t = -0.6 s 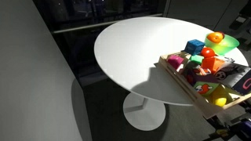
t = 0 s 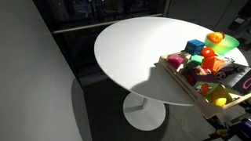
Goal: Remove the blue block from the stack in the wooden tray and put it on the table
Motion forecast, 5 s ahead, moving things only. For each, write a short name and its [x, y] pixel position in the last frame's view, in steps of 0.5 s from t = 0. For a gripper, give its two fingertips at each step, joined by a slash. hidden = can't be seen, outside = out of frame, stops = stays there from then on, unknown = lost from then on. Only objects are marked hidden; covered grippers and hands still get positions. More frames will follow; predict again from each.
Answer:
blue block: [194, 47] [194, 47] [194, 47] [194, 47] [194, 47] [193, 45] [191, 38] [185, 37] [180, 47] [182, 49] [182, 49]
gripper: [243, 21]/[232, 30] [237, 24]/[223, 31] [224, 30]/[209, 36] [213, 34]/[197, 41] [209, 40]/[194, 46] [203, 46]/[194, 50] [200, 39]/[191, 43] [200, 31]/[188, 35] [205, 31]/[188, 36] [216, 31]/[199, 38] [230, 24]/[213, 31]

